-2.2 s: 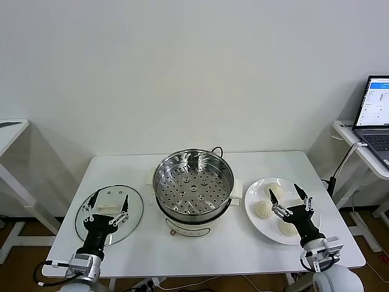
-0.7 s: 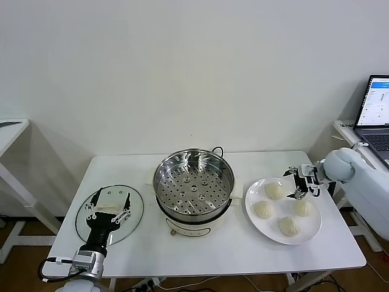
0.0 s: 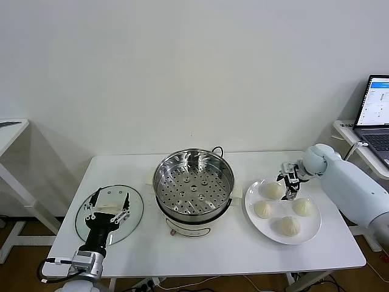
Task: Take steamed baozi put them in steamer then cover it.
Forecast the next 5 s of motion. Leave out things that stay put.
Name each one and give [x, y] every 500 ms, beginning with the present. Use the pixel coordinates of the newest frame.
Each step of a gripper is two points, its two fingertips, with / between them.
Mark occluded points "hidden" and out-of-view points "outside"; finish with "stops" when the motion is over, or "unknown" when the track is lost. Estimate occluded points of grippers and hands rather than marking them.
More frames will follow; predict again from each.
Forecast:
white baozi: [274, 190] [273, 190] [273, 186] [275, 169] [245, 151] [212, 154] [197, 162] [195, 168] stops
robot's left gripper: [100, 190]/[129, 195] [100, 190]/[129, 195] [100, 190]/[129, 196] [99, 190]/[128, 196] [94, 190]/[124, 196] [89, 191]/[119, 197] [86, 192]/[116, 197] [85, 191]/[115, 197] [85, 192]/[115, 198] [88, 192]/[118, 198] [93, 193]/[123, 199]
robot's right gripper: [277, 181]/[281, 200] [273, 181]/[276, 197] [275, 179]/[279, 194] [266, 155]/[277, 170] [226, 148]/[244, 155] [198, 157]/[216, 160] [189, 163]/[207, 166] [188, 167]/[205, 171] [188, 161]/[210, 168] [233, 149]/[252, 165] [265, 174]/[276, 195]

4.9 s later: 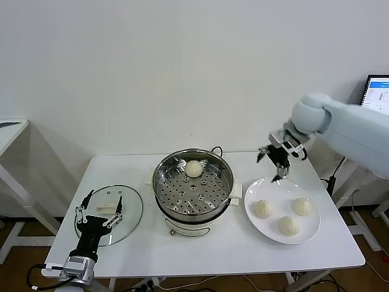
white baozi: [263, 209] [263, 209] [263, 209] [263, 209] [263, 209] [263, 206] [264, 189] [235, 185] [205, 181] [178, 178] [173, 182]
robot's left gripper: [93, 192]/[122, 198] [94, 193]/[123, 199] [94, 194]/[123, 200] [94, 194]/[123, 200] [94, 194]/[123, 200] [94, 194]/[123, 200] [92, 193]/[122, 199] [89, 191]/[118, 197] [83, 191]/[113, 196] [80, 191]/[110, 196] [77, 191]/[108, 196]
robot's right gripper: [263, 169]/[275, 190] [269, 187]/[276, 208] [266, 196]/[271, 217] [264, 199]/[269, 219] [263, 201]/[268, 218] [267, 199]/[271, 216] [262, 177]/[267, 196] [230, 165]/[236, 185] [194, 167]/[200, 185] [175, 171]/[180, 189] [172, 172]/[177, 192]

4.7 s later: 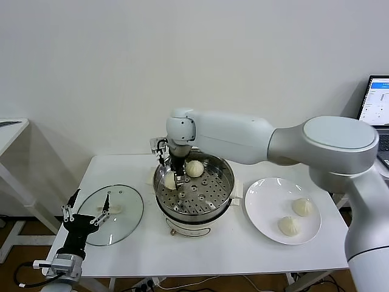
white baozi: [289, 226] [289, 226] [289, 226] [289, 226] [289, 226] [289, 226] [289, 222] [288, 212] [277, 188] [244, 159] [214, 164]
robot's left gripper: [79, 191]/[109, 196] [78, 191]/[109, 197] [82, 190]/[113, 196] [86, 193]/[116, 198] [88, 194]/[118, 199] [87, 195]/[117, 200] [87, 195]/[117, 200] [88, 195]/[118, 200] [87, 193]/[117, 198] [84, 191]/[114, 197] [81, 190]/[111, 196]
robot's right gripper: [173, 173]/[177, 190] [177, 168]/[182, 189] [234, 161]/[242, 183] [279, 188]/[289, 210] [291, 206]/[300, 228] [290, 214]/[298, 236] [287, 217]/[294, 236] [287, 213]/[293, 231] [275, 173]/[282, 191] [229, 148]/[245, 163] [195, 171]/[216, 177]

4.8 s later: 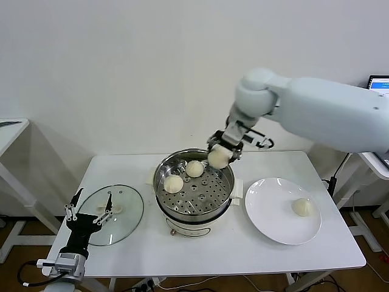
white baozi: [218, 158] [208, 173] [197, 188] [189, 201] stops
robot's right gripper: [205, 157]/[225, 167] [187, 188]/[209, 190] [181, 201]/[202, 201] [179, 204]/[200, 204] [179, 197]/[204, 199] [228, 169]/[250, 184] [280, 175]/[294, 195] [302, 189]/[311, 209] [304, 193]/[311, 214] [301, 197]/[308, 217] [301, 198]/[307, 216]

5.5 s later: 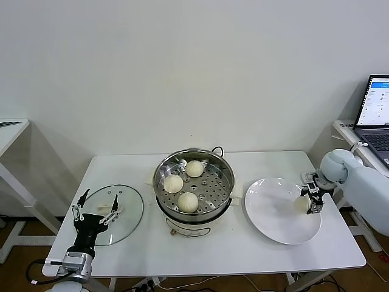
white baozi: [303, 204] [291, 182] [257, 174] [228, 176] [213, 179] [209, 183] stops
robot's left gripper: [88, 191]/[118, 196] [88, 189]/[118, 195] [88, 185]/[118, 191] [85, 184]/[115, 190] [83, 186]/[113, 191] [83, 186]/[113, 192] [84, 187]/[114, 192] [84, 186]/[113, 191] [87, 184]/[116, 189] [87, 181]/[116, 186] [86, 192]/[111, 201]
robot's right gripper: [302, 195]/[308, 212] [287, 172]/[293, 191] [255, 165]/[261, 187] [226, 169]/[233, 189] [211, 171]/[217, 189] [209, 177]/[213, 194] [210, 170]/[214, 190] [223, 145]/[223, 167] [250, 110]/[234, 129] [286, 139]/[262, 146] [304, 178]/[279, 176]

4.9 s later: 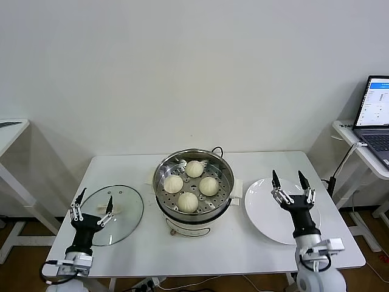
glass lid with white handle: [109, 215] [109, 215] [109, 215] [109, 215] [109, 215] [109, 214] [102, 206] [99, 186] [132, 177] [166, 177] [184, 177]
robot's left gripper: [85, 189]/[113, 197] [97, 204]/[109, 217] [102, 201]/[108, 214] [104, 194]/[108, 207] [106, 189]/[110, 201] [108, 191]/[110, 198] [104, 188]/[104, 189] [78, 164]/[79, 166] [125, 153]/[126, 155] [170, 152]/[170, 155] [186, 153]/[187, 155]
robot's right gripper: [302, 173]/[276, 172] [306, 189]/[281, 185] [307, 195]/[282, 190] [308, 198]/[283, 193] [308, 200]/[283, 195] [308, 199]/[283, 194] [308, 198]/[283, 193] [309, 196]/[284, 192] [309, 198]/[283, 193] [309, 200]/[283, 195] [308, 201]/[283, 197]

